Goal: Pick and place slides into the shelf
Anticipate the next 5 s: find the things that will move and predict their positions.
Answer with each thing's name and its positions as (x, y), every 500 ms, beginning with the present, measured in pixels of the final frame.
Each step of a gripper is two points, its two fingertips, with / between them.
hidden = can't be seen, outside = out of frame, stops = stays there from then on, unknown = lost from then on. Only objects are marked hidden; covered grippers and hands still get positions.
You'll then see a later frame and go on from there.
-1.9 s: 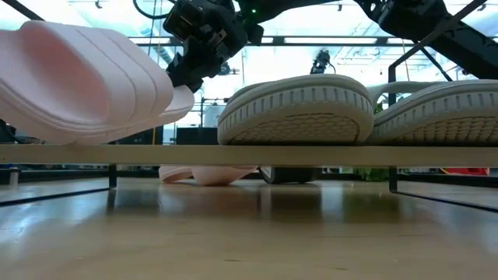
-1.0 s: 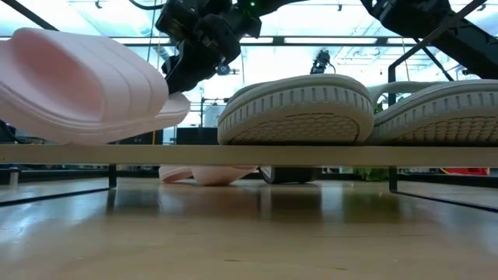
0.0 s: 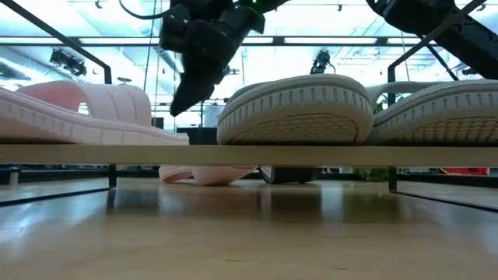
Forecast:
robot's right gripper: (171, 110)/(171, 115) (235, 131)/(234, 134) (258, 132)/(250, 134) (268, 130)/(263, 131) (249, 92)/(260, 102) (269, 95)/(280, 101) (250, 68)/(265, 83) (285, 95)/(301, 114) (276, 112)/(298, 136) (266, 127)/(287, 150) (256, 139)/(276, 162)

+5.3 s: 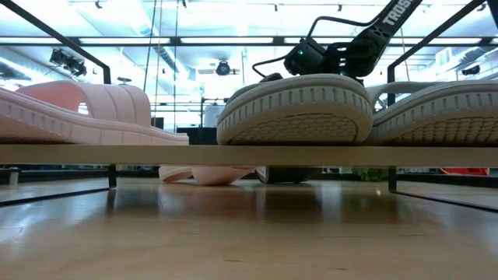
pink slide sandal: (210, 172) (209, 171) (229, 128) (282, 60) (270, 20) (258, 16) (261, 14) (270, 10) (268, 7) (255, 4) (235, 2)
robot's right gripper: (252, 137)/(270, 160) (257, 147)/(263, 154) (260, 103)/(263, 107) (315, 17)/(317, 21) outside outside outside outside outside outside outside

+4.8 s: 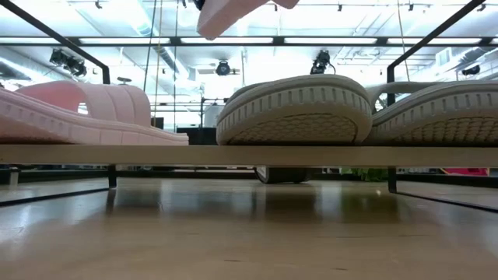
pink slide sandal: (243, 2) (224, 2) (204, 1) (185, 1) (189, 1) (196, 2) (204, 2) hidden hidden hidden (231, 1)
robot's left gripper: outside outside (216, 15)/outside outside outside outside outside outside outside outside outside

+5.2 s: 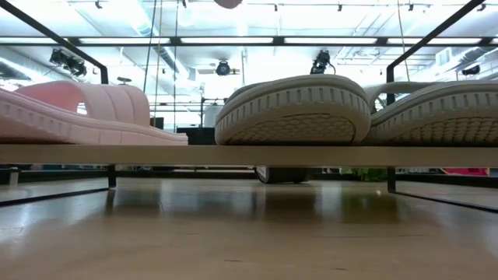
pink slide sandal: (231, 1) (265, 2) (267, 2) (261, 2) (261, 3) (261, 3) (272, 7) (278, 21) (255, 36) (224, 44) (218, 49)
robot's left gripper: outside outside outside outside outside outside (255, 14)/outside (238, 20)/outside (232, 0)/outside outside outside

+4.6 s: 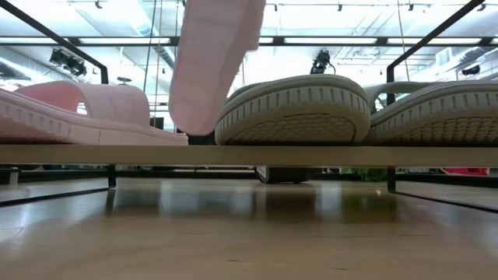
pink slide sandal: (218, 45) (218, 50) (229, 58) (217, 61) (198, 65) (184, 68) (176, 68) (166, 74) (152, 86) (148, 100) (145, 110)
grey slide sandal: (293, 111) (293, 111) (293, 111) (293, 111) (293, 111) (313, 110) (329, 108) stops
robot's right gripper: outside outside outside outside outside outside/(157, 2) outside outside (91, 14)/(120, 51) (88, 13)/(118, 54) (99, 28)/(137, 78)

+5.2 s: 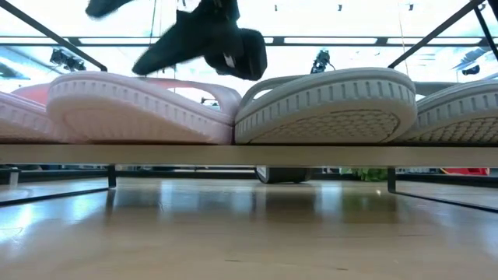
robot's left gripper: outside outside outside outside outside outside (170, 8)/(170, 8) outside outside (116, 11)/(116, 11) (116, 28)/(116, 28)
robot's right gripper: (98, 16)/(139, 73) outside/(227, 21) outside outside outside outside outside outside outside stops

